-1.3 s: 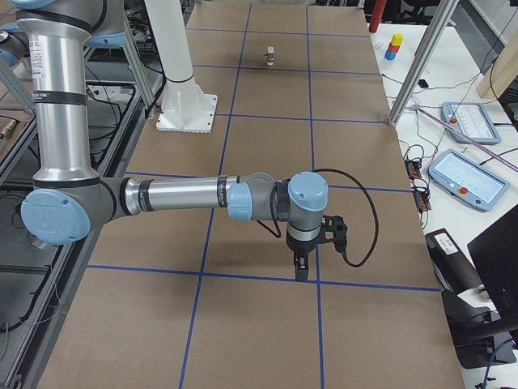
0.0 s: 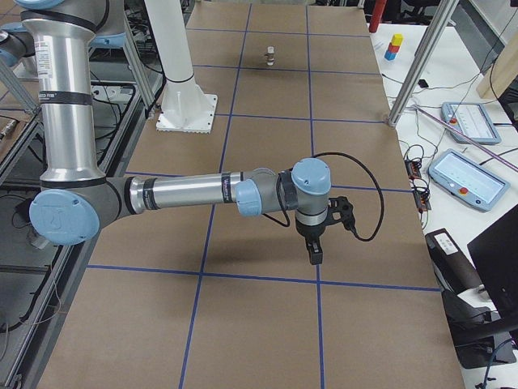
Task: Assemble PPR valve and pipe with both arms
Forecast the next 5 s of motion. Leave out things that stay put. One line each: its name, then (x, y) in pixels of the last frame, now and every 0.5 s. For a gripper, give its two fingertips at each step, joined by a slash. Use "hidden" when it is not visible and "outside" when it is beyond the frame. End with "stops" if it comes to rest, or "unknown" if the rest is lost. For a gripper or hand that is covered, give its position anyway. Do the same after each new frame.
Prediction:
robot's left gripper: outside outside (298, 4)/(296, 10) (285, 28)/(284, 34) (272, 46)/(270, 53) (269, 49)/(267, 56) (267, 51)/(265, 59) stops
robot's right gripper: (307, 235)/(314, 262) (306, 229)/(314, 255) (305, 223)/(312, 249) stops

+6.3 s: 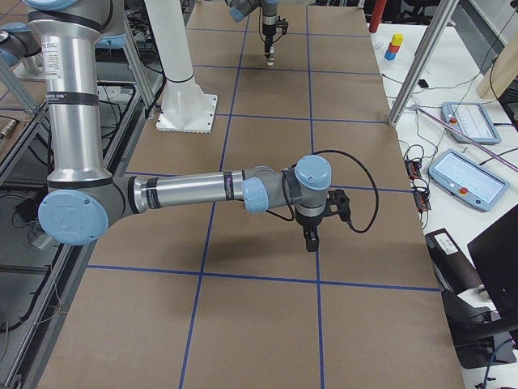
white PPR valve: (270, 56) (270, 56) (271, 56) (271, 56) (279, 60) (285, 81) (287, 97) (285, 102) (283, 108) stops
robot's left gripper: (269, 53)/(267, 59) (270, 53)/(268, 59) (271, 53)/(269, 59) (272, 54)/(270, 58) (279, 57)/(279, 62) (286, 77)/(287, 82) (287, 100)/(289, 105) (283, 106)/(285, 112) (283, 106)/(284, 112) (284, 98)/(287, 109) (287, 65)/(288, 73)
robot's right gripper: (304, 223)/(310, 248) (304, 223)/(310, 248) (304, 223)/(310, 249) (304, 223)/(310, 248) (304, 222)/(310, 248) (304, 222)/(310, 248) (304, 222)/(310, 248) (304, 222)/(310, 248) (304, 222)/(310, 248) (304, 221)/(310, 247) (301, 203)/(306, 227)

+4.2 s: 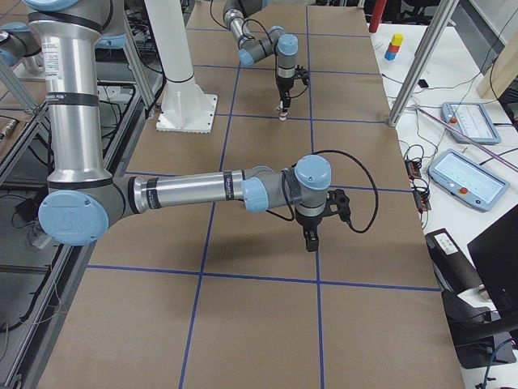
robot's left gripper: (282, 105)/(285, 113) (287, 90)/(291, 100) (286, 53)/(286, 61) (291, 37)/(287, 45) stops
robot's right gripper: (304, 222)/(310, 248) (304, 219)/(309, 244) (297, 195)/(302, 219) (279, 185)/(281, 207) (263, 188)/(264, 208) (255, 190)/(257, 209) (257, 190)/(260, 208) (256, 194)/(258, 207) (256, 196)/(257, 207) stops

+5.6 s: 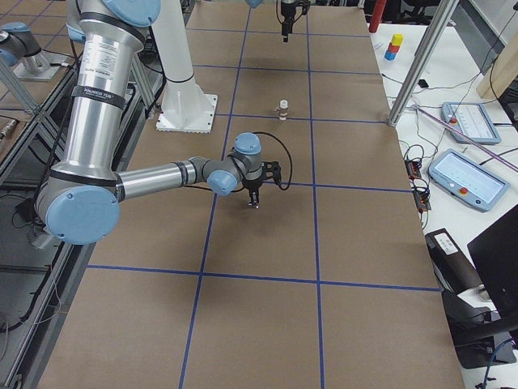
small metal pipe fitting: (253, 203) (269, 175) (279, 147) (281, 120) (282, 94) (281, 82) (280, 89) (283, 94) (284, 96) stops
robot's left gripper: (289, 35)/(285, 43) (289, 34)/(285, 42) (292, 25)/(287, 34) (294, 9)/(289, 18) outside outside stops
robot's right gripper: (255, 199)/(256, 204) (266, 179)/(267, 184) (283, 136)/(283, 141) (286, 101)/(286, 105) (286, 81)/(286, 85) (282, 78)/(281, 82) (281, 85)/(281, 88) (285, 91)/(285, 94) stops

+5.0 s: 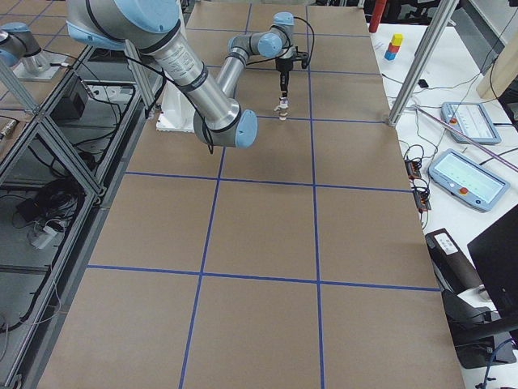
robot's right gripper: (285, 94)/(284, 97) (285, 94)/(284, 97) (285, 94)/(284, 97) (284, 94)/(284, 97) (284, 95)/(284, 98) (284, 95)/(284, 98) (284, 95)/(283, 99) (284, 94)/(283, 100) (294, 90)/(294, 101) (314, 111)/(316, 127) (315, 166)/(322, 184)

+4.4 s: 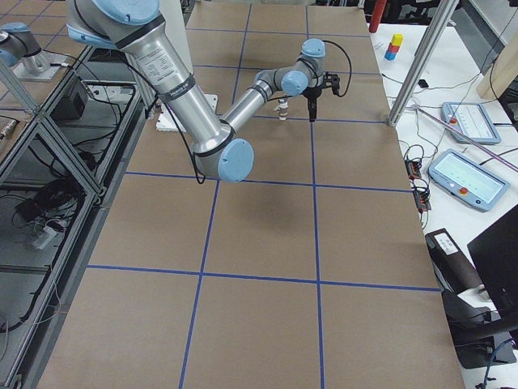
robot's right gripper: (311, 108)/(313, 124) (316, 158)/(322, 175) (309, 208)/(320, 229) (306, 234)/(316, 259) (298, 242)/(306, 270) (295, 242)/(301, 271) stops

